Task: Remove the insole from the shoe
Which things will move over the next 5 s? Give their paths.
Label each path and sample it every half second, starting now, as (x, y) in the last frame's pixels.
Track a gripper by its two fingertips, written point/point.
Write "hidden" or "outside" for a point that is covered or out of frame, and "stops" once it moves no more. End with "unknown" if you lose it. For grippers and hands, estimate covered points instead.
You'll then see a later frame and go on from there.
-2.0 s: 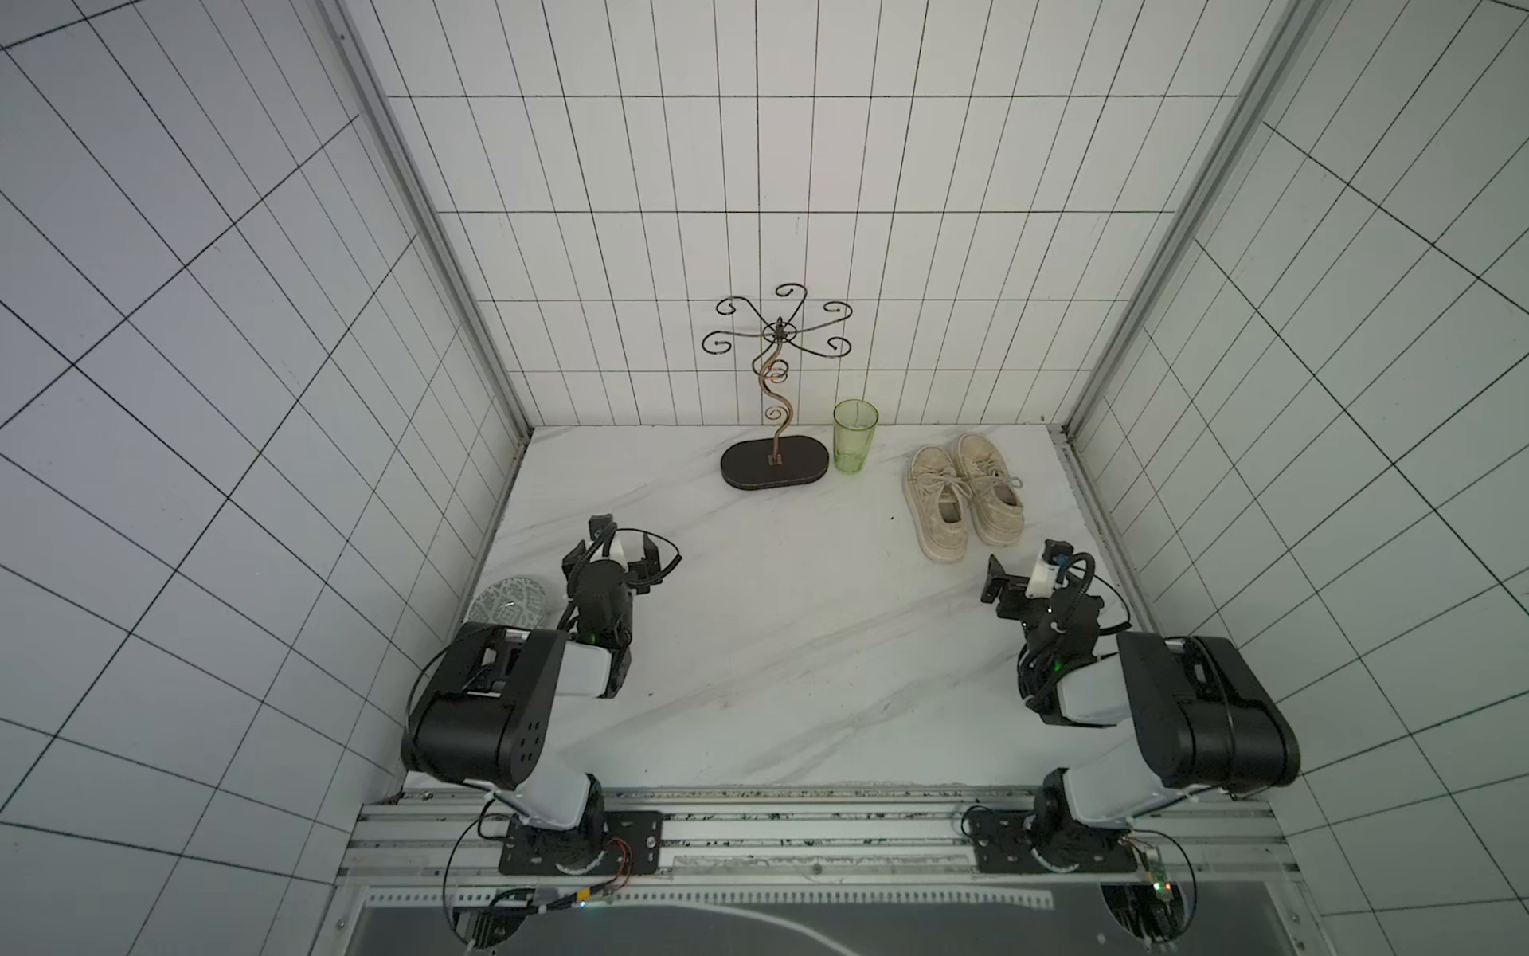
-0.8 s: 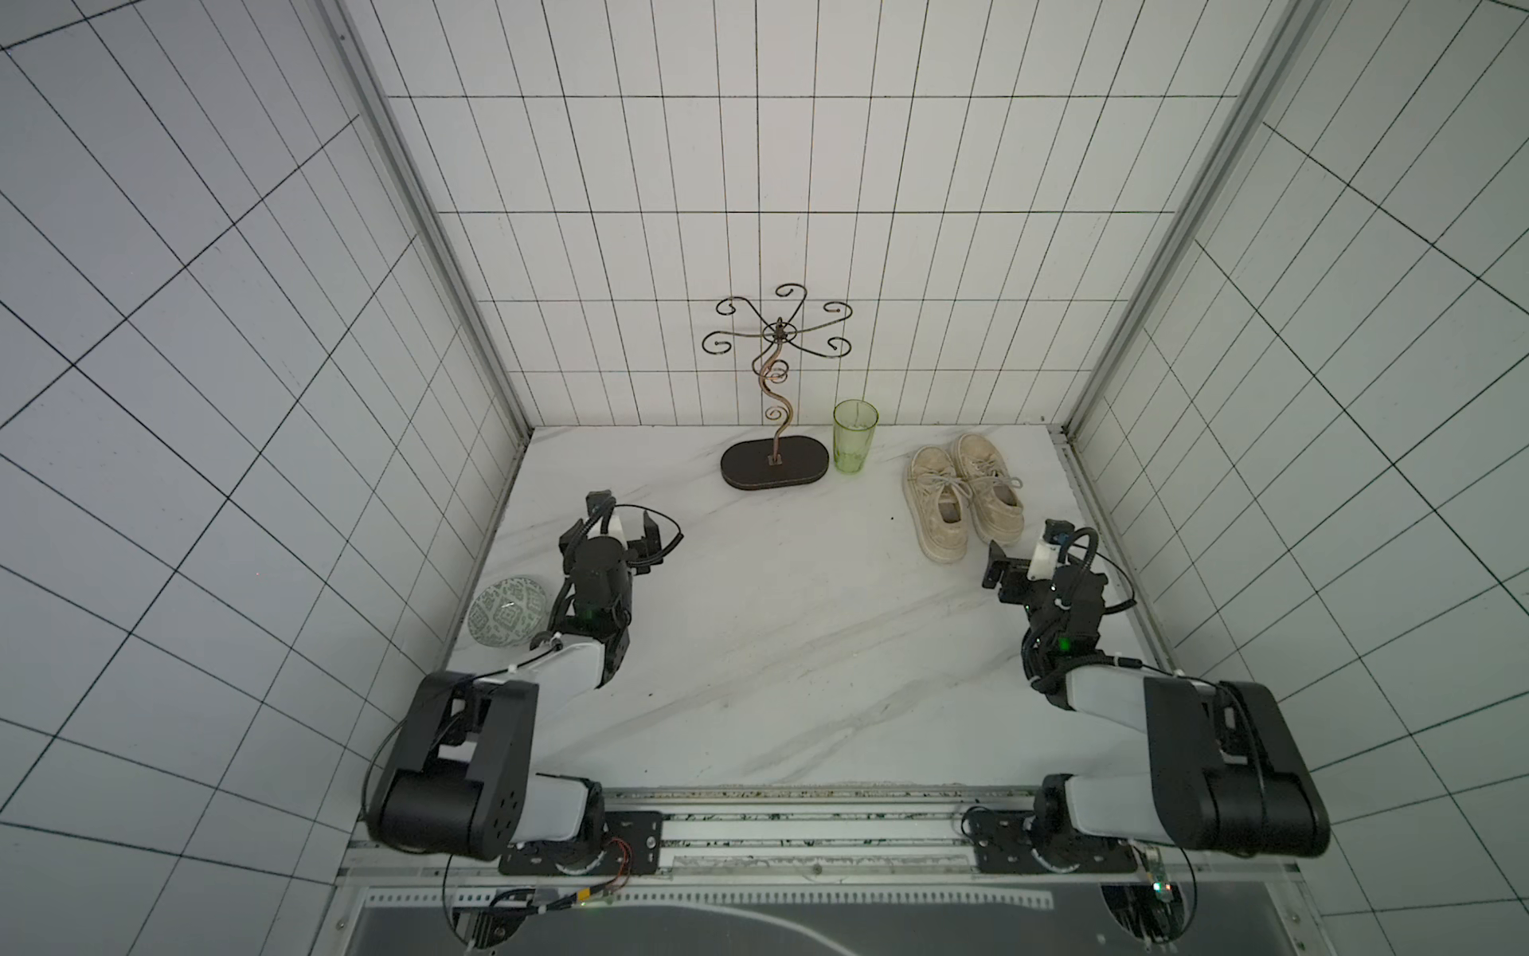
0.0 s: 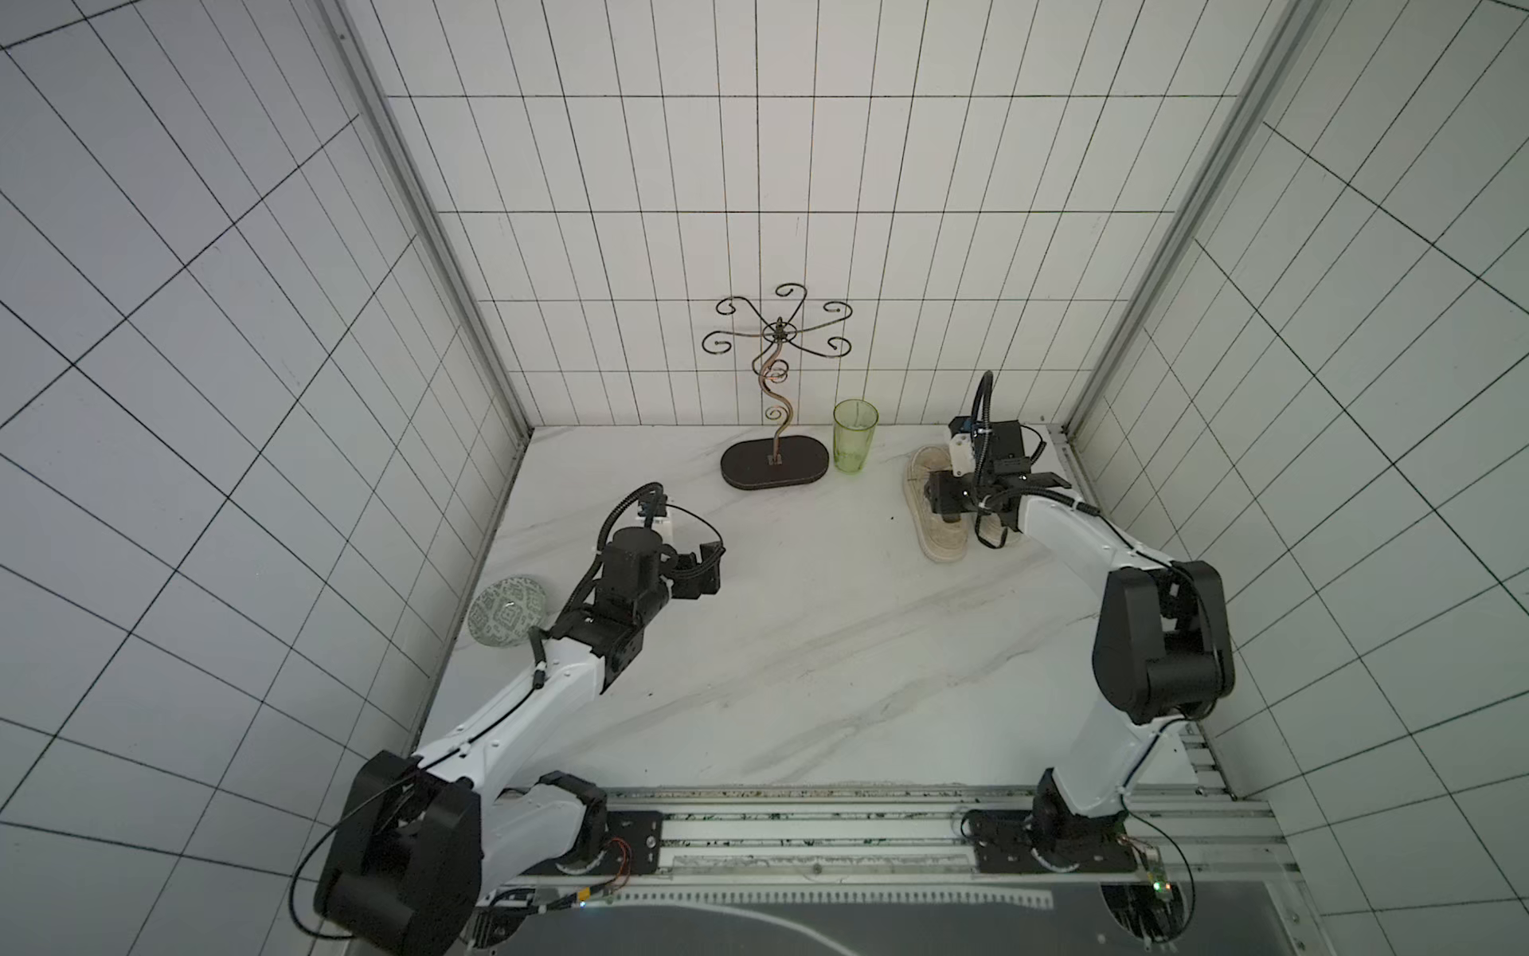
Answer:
beige lace-up shoe: (937, 502) (936, 503) (917, 521) (841, 590) (796, 612) stops
left gripper: (714, 566)/(722, 545) (717, 583)/(724, 562) (712, 581)/(720, 559) (690, 571)/(700, 547) (698, 576)/(705, 554) (719, 600)/(724, 578) (786, 643)/(796, 624) (798, 637)/(804, 626) (790, 620)/(794, 612) (777, 600)/(781, 594) (764, 581)/(767, 576)
right gripper: (929, 495)/(963, 502) (924, 522)/(954, 521) (911, 543)/(935, 537) (867, 631)/(879, 617) (848, 652)/(855, 633) (822, 633)/(834, 617) (855, 597)/(867, 593) (847, 615)/(859, 609) (840, 618)/(852, 610) (832, 616)/(844, 609) (824, 614)/(836, 607)

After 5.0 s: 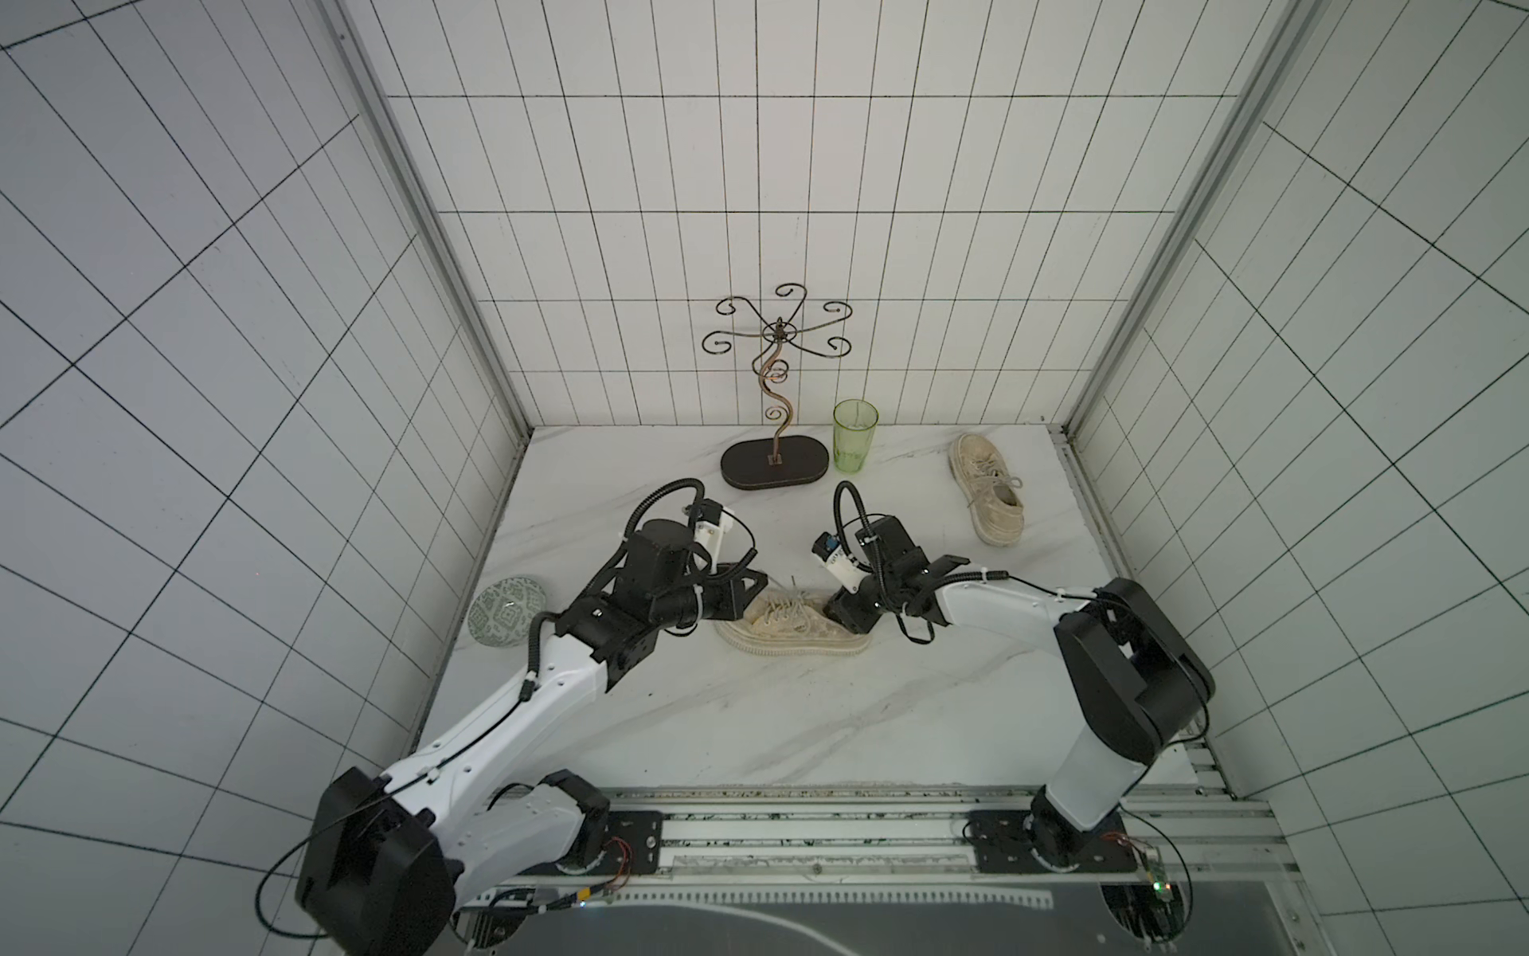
left gripper: (764, 581)/(767, 576) (749, 561)/(750, 556) (733, 541)/(733, 536) (725, 563)/(725, 555) (722, 612)/(722, 600) (734, 616)/(734, 600) stops
right gripper: (824, 614)/(836, 607) (824, 614)/(836, 607) (824, 614)/(836, 607) (819, 610)/(832, 596) (810, 602)/(824, 578) (798, 607)/(809, 591) (798, 615)/(805, 604) (801, 608)/(806, 601) (805, 601)/(808, 596) (803, 608)/(808, 601) (796, 617)/(802, 608)

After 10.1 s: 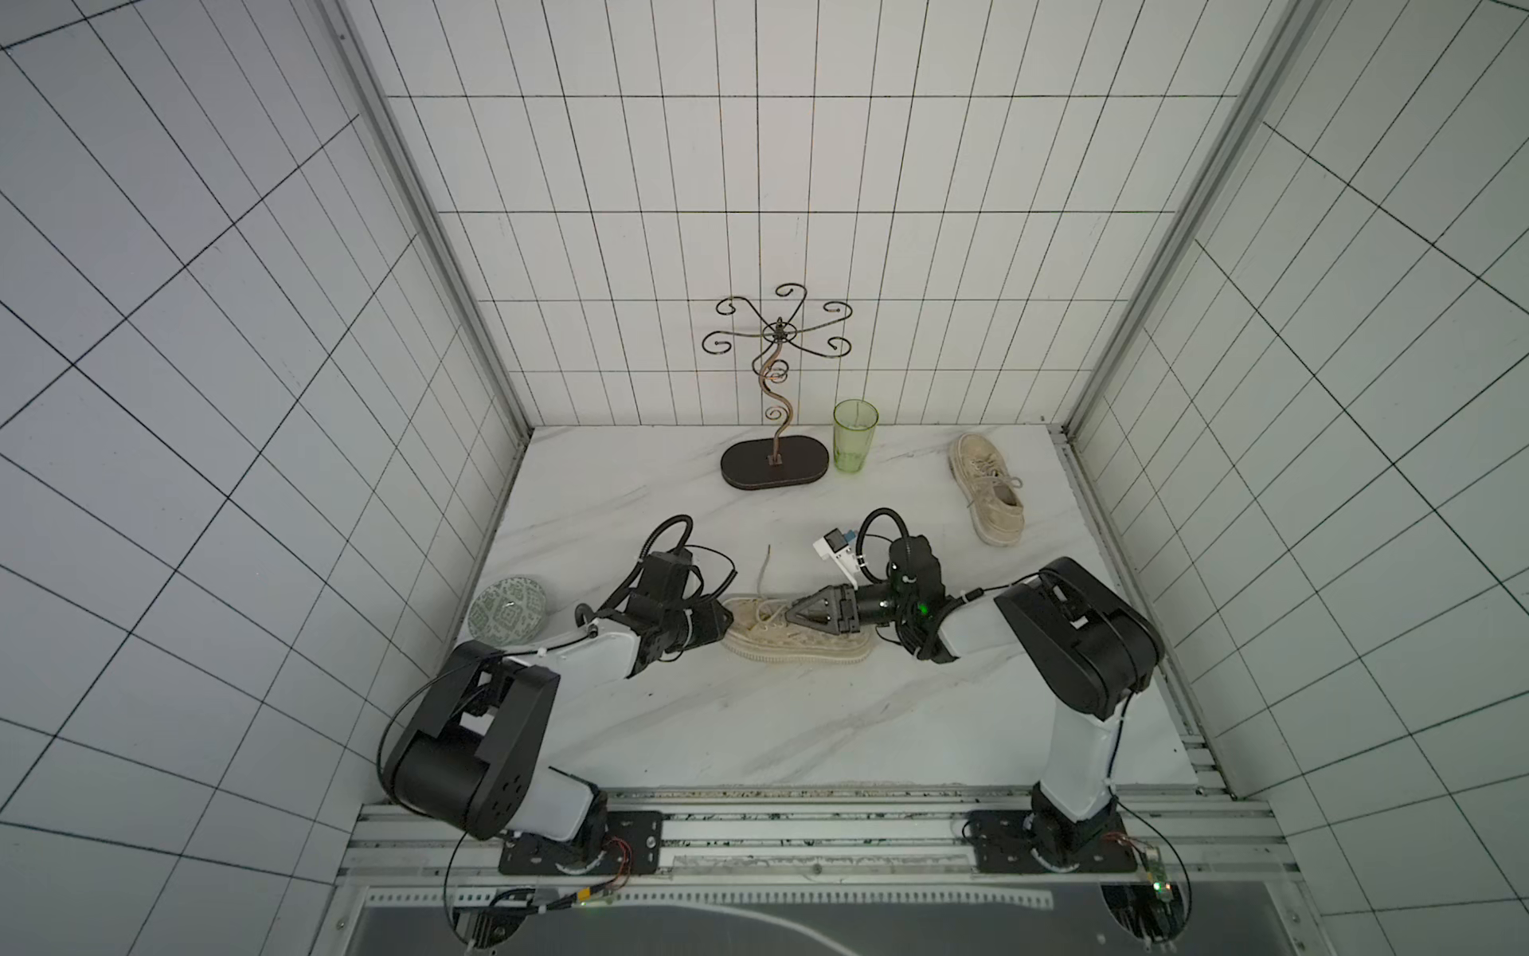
right gripper: (784, 617)/(788, 609) (776, 600)/(781, 595) (776, 598)/(781, 593) (786, 588)/(792, 579) (798, 576)/(806, 562) (810, 564)/(819, 545) (828, 617)/(837, 609) (831, 617)/(842, 612) (827, 623)/(839, 619) (815, 629)/(827, 624) (810, 626)/(822, 621)

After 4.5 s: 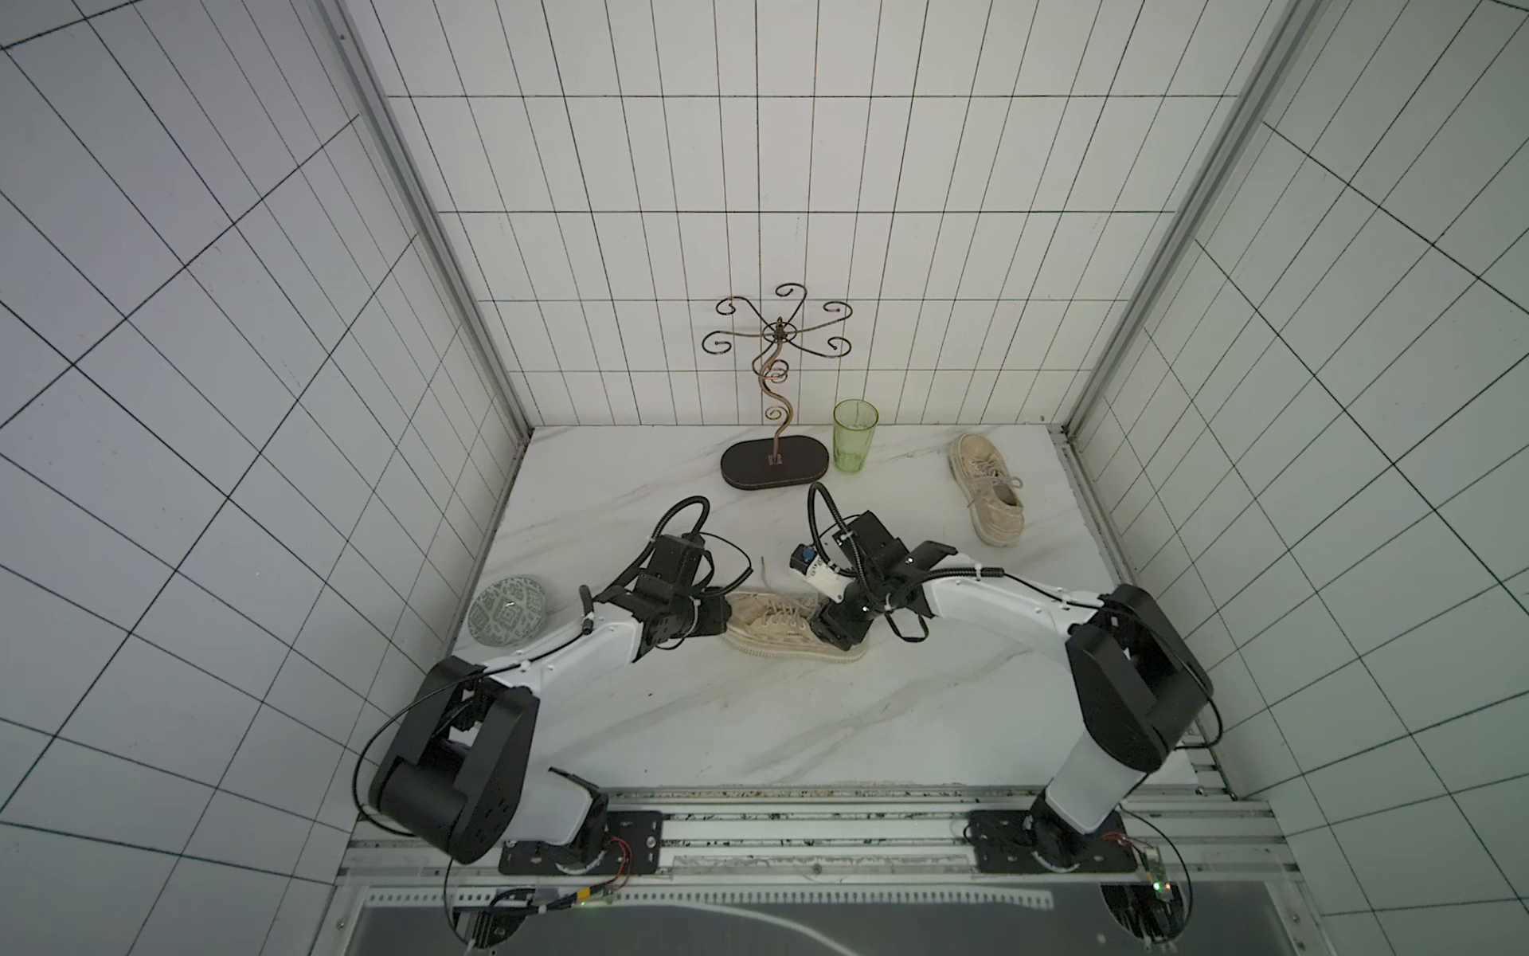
beige lace-up shoe: (796, 624) (794, 621) (794, 619) (796, 620) (798, 621) (785, 611) (770, 598) (757, 588) stops
white insole: hidden hidden hidden hidden (803, 621) (790, 611) (775, 598) (762, 588) stops
left gripper: (729, 619)/(729, 602) (727, 615)/(729, 598) (728, 610)/(731, 593) (731, 604)/(735, 587) (735, 599)/(740, 582) (726, 590)/(731, 573) (714, 581)/(719, 564) stops
right gripper: (815, 629)/(827, 624) (810, 626)/(822, 621) (807, 622)/(818, 616) (805, 617)/(814, 610) (803, 613)/(811, 604) (818, 605)/(824, 596) (837, 597)/(841, 589) (844, 589)/(849, 578) (804, 580)/(815, 566) (784, 584)/(794, 568) (783, 589)/(790, 570)

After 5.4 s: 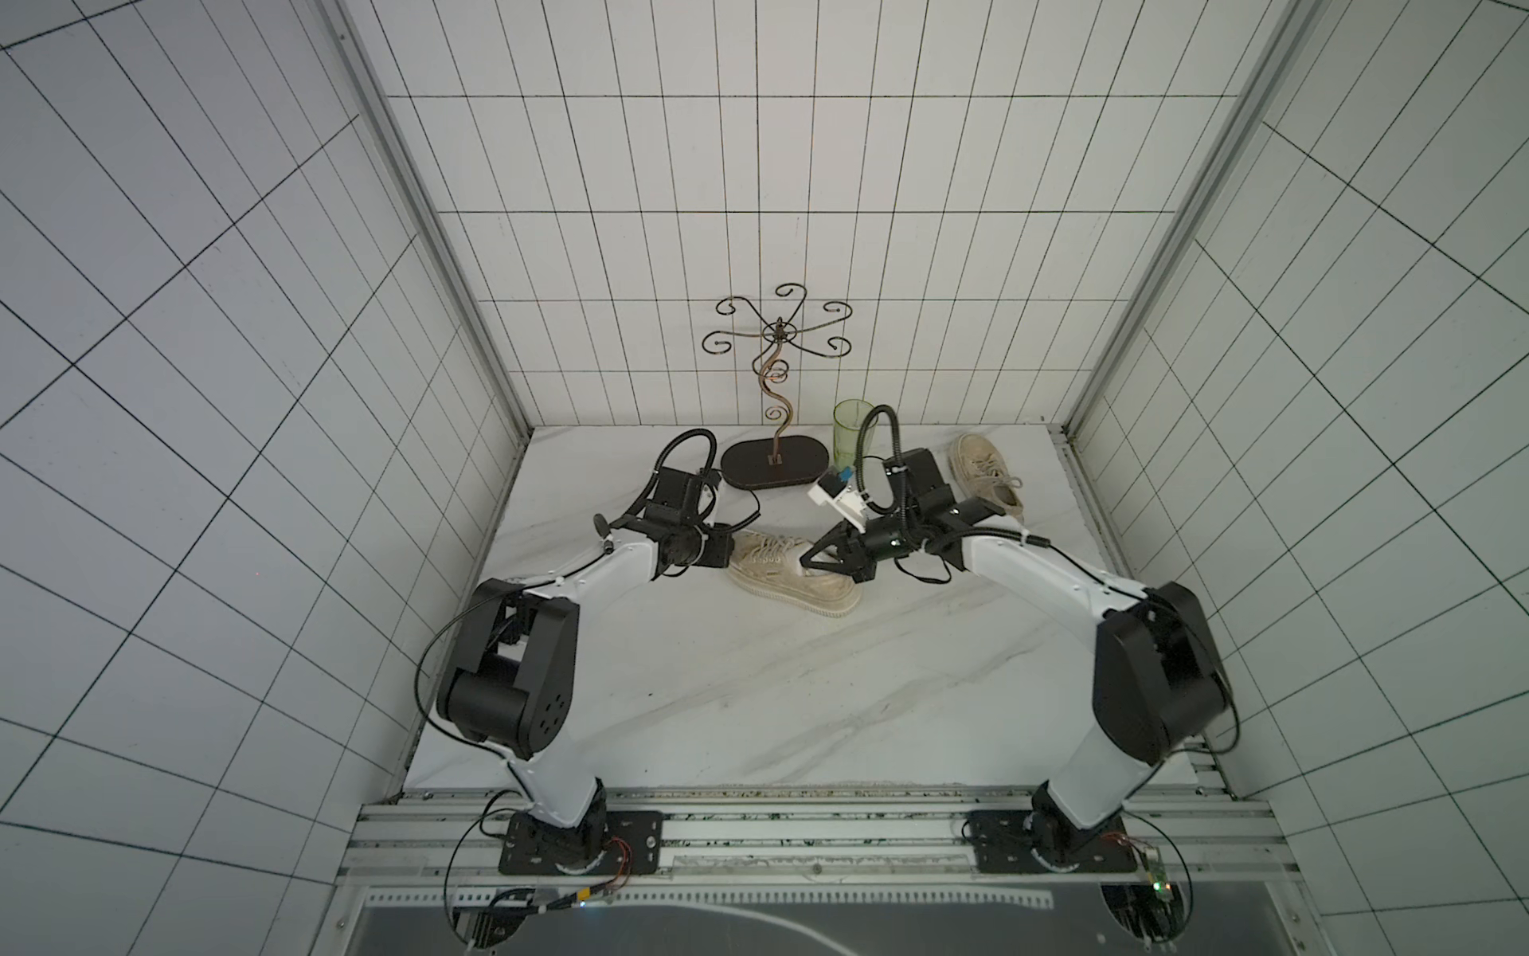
beige lace-up shoe: (788, 574) (743, 566) (695, 519) (671, 516) (662, 511) (662, 511) (662, 511) (645, 502) (616, 488) (605, 486) (573, 481)
white insole: (796, 571) (886, 516) (917, 545) (958, 626) (968, 650) stops
left gripper: (729, 559)/(733, 543) (693, 557)/(698, 540) (657, 495)/(666, 480) (631, 495)/(645, 483) (621, 495)/(638, 485) (615, 465)/(640, 460) (733, 514)/(767, 507) (702, 545)/(729, 526) (609, 550)/(647, 531) (615, 516)/(646, 502) (585, 504)/(613, 489)
right gripper: (800, 564)/(805, 557) (891, 540)/(894, 531) (915, 554)/(920, 547) (956, 633)/(963, 617) (963, 655)/(972, 617) (959, 604)/(966, 564) (937, 595)/(941, 554) (934, 600)/(941, 557) (934, 602)/(939, 559) (924, 623)/(925, 583) (935, 632)/(937, 594)

